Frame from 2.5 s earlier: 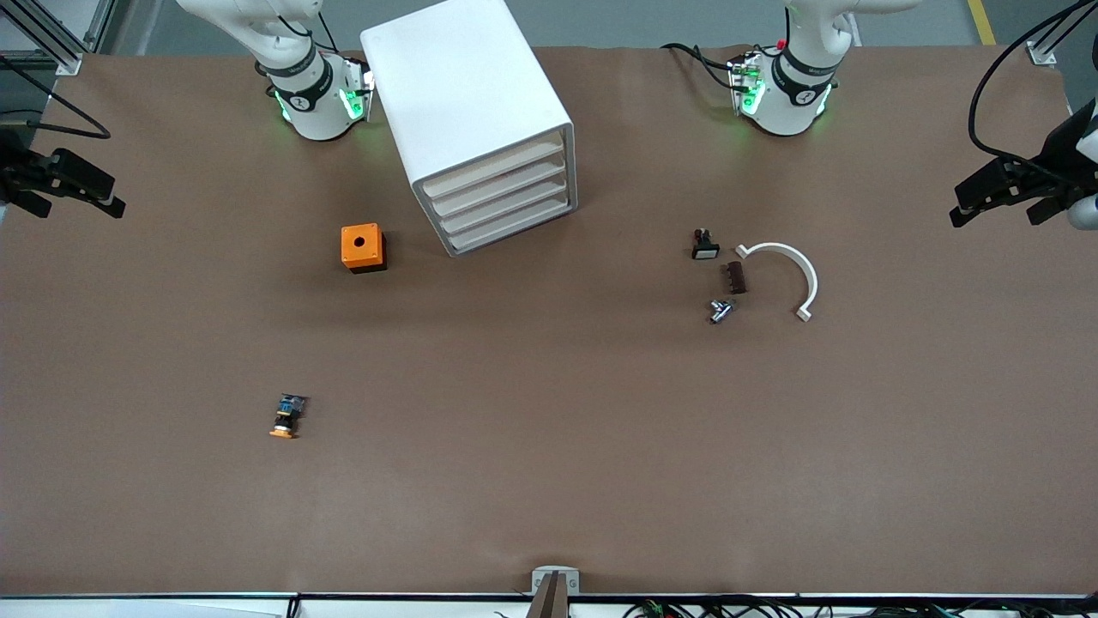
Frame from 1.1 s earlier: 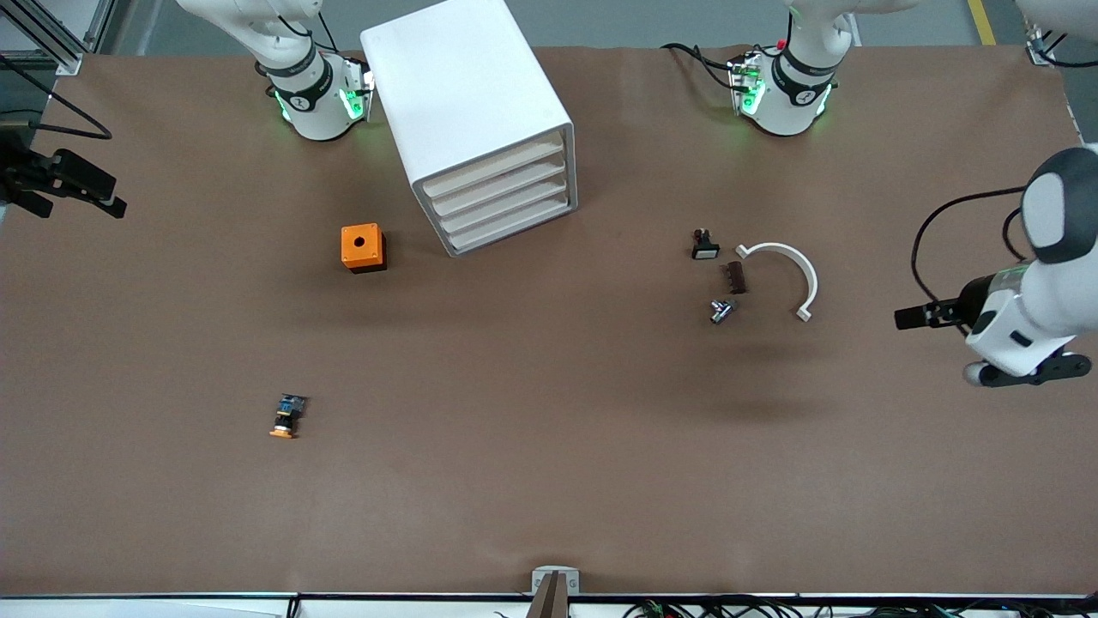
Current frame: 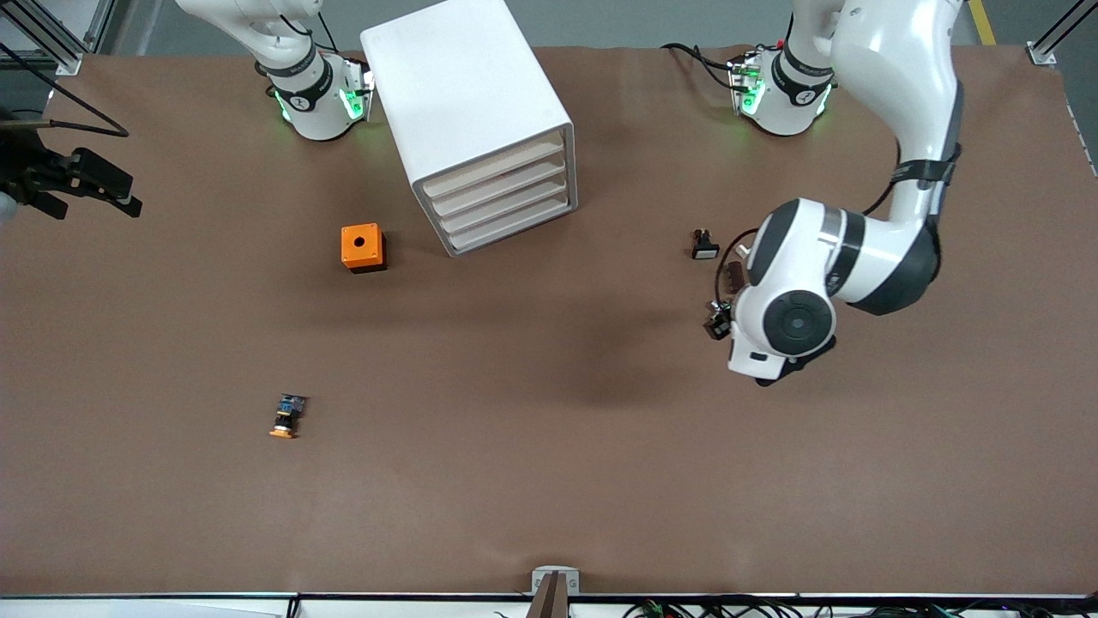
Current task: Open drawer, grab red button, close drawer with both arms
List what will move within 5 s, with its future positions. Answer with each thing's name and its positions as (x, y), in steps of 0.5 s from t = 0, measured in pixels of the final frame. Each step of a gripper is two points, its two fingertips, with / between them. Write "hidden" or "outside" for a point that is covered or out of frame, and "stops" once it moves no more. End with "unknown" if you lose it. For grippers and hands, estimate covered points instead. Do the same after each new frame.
white drawer: (472, 118) (472, 118) (472, 118) (472, 118) (472, 118) (472, 118) (472, 118) (472, 118) (481, 141) (496, 172) (501, 182)
red push button: hidden hidden hidden hidden hidden hidden hidden hidden (521, 175) (534, 201) (538, 212)
robot's left gripper: (718, 318)/(762, 289) (645, 299)/(666, 255) (594, 272)/(597, 230) (565, 229)/(563, 194) (550, 200)/(549, 179) (545, 181)/(543, 162) (544, 166)/(544, 157) (544, 164)/(544, 160) (551, 177)/(551, 173) (564, 208)/(564, 204) (582, 234)/(582, 229)
robot's right gripper: (67, 212)/(136, 211) (67, 213)/(136, 211) (65, 212)/(134, 211) (127, 270)/(186, 270) (121, 278)/(180, 279) (177, 263)/(231, 280) (272, 243)/(321, 273) (374, 227)/(414, 265) (434, 224)/(468, 264) (464, 222)/(496, 262) (507, 220)/(537, 258)

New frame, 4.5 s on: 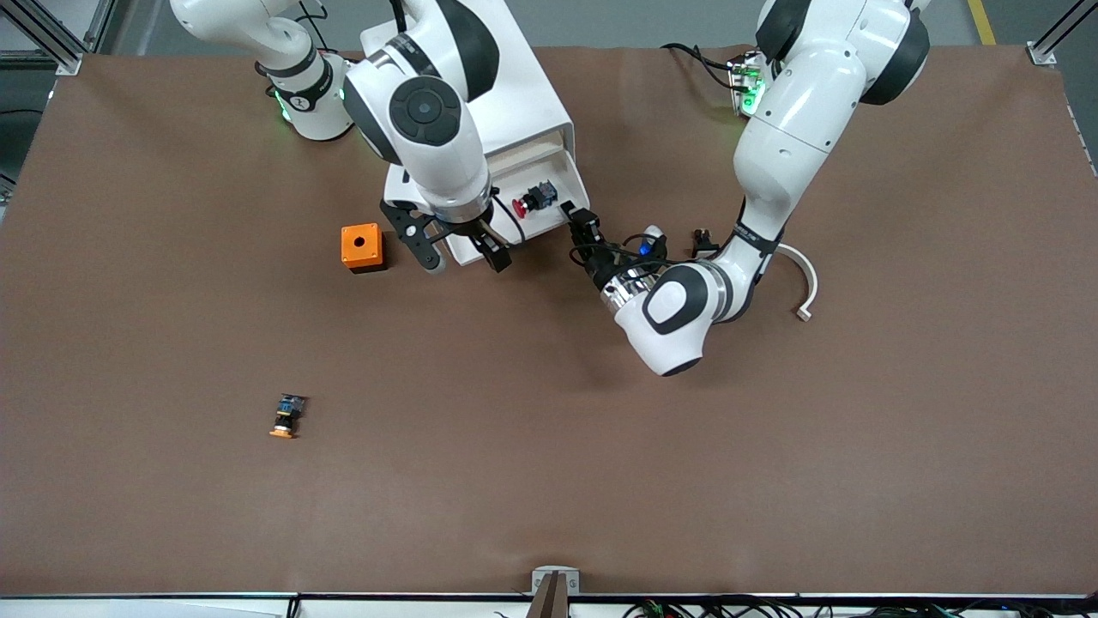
white drawer: (496, 172) (500, 182) (505, 192) (509, 202) stops
red push button: (534, 201) (538, 212) (543, 222) (547, 233) (547, 233) (544, 236) (535, 242) hidden hidden (343, 407) (336, 410)
robot's left gripper: (564, 207)/(563, 202) (582, 234)/(581, 229) (583, 256)/(585, 233) (596, 290)/(609, 252) (609, 319)/(631, 275) (613, 345)/(639, 301) (608, 347)/(635, 304) (594, 344)/(624, 304) (584, 339)/(625, 310) (571, 346)/(617, 323) (547, 332)/(593, 316)
robot's right gripper: (463, 222)/(495, 262) (506, 221)/(536, 259) (533, 205)/(563, 241) (544, 205)/(571, 240) (546, 210)/(569, 238) (551, 219)/(564, 234) (522, 238)/(539, 252) (413, 332)/(435, 340) (342, 385)/(363, 388) (336, 390)/(356, 393) (327, 393)/(346, 396)

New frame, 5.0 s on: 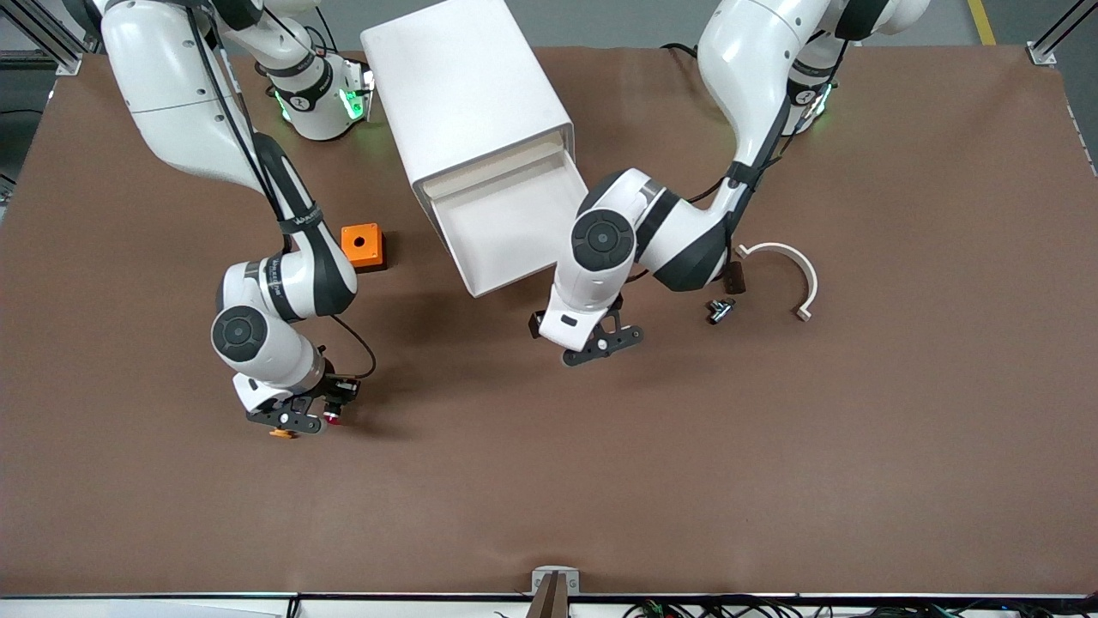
white drawer: (510, 203) (507, 197) (505, 191) (499, 179) (484, 147) (474, 125) stops
robot's left gripper: (547, 333)/(594, 317) (528, 304)/(574, 287) (515, 283)/(560, 266) (502, 261)/(547, 244) (491, 236)/(534, 218) (483, 219)/(524, 200) (478, 213)/(519, 193) (477, 214)/(518, 193) (499, 258)/(541, 230) (624, 253)/(672, 224) (780, 230)/(841, 210)
robot's right gripper: (327, 392)/(346, 396) (330, 403)/(349, 407) (305, 402)/(349, 409) (230, 369)/(282, 371) (137, 315)/(194, 316) (90, 272)/(153, 275) (78, 272)/(141, 276) (43, 260)/(112, 265) (29, 220)/(100, 227) (50, 206)/(120, 210) (50, 199)/(118, 202)

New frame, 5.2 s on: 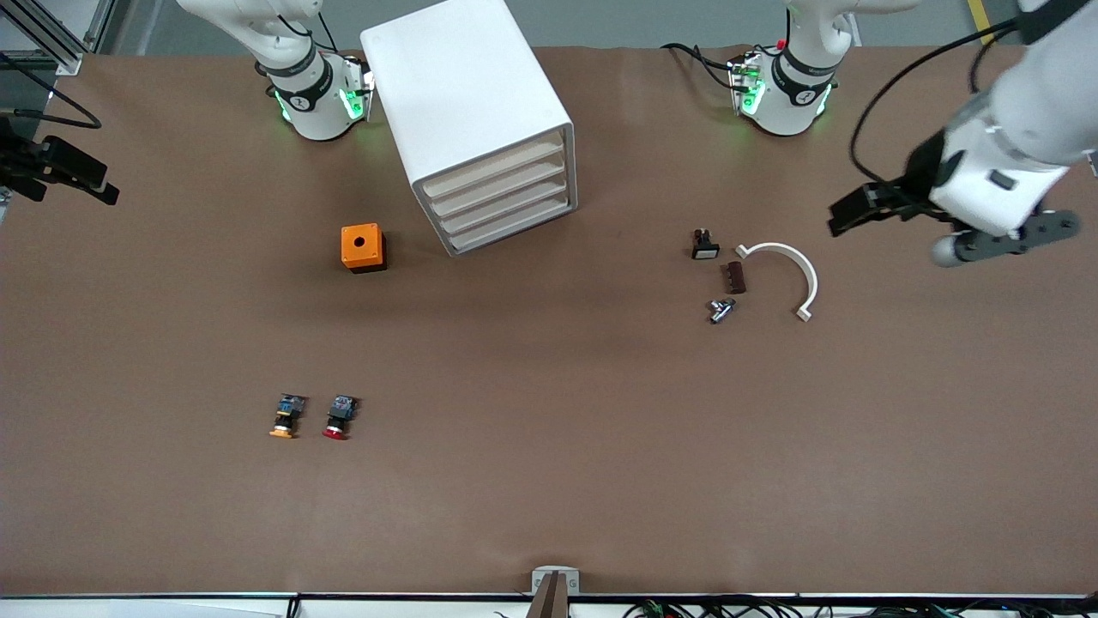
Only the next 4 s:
robot's left gripper: (835, 230)/(898, 216) (927, 227)/(992, 218) (934, 249)/(999, 240) (931, 252)/(996, 246) (925, 253)/(990, 249) (926, 255)/(991, 250) (945, 254)/(1012, 248) (963, 245)/(1033, 240) (959, 240)/(1030, 238)
robot's right gripper: (46, 195)/(113, 198) (42, 195)/(109, 198) (41, 197)/(109, 199) (37, 198)/(106, 201) (33, 202)/(103, 204) (25, 207)/(98, 207) stops

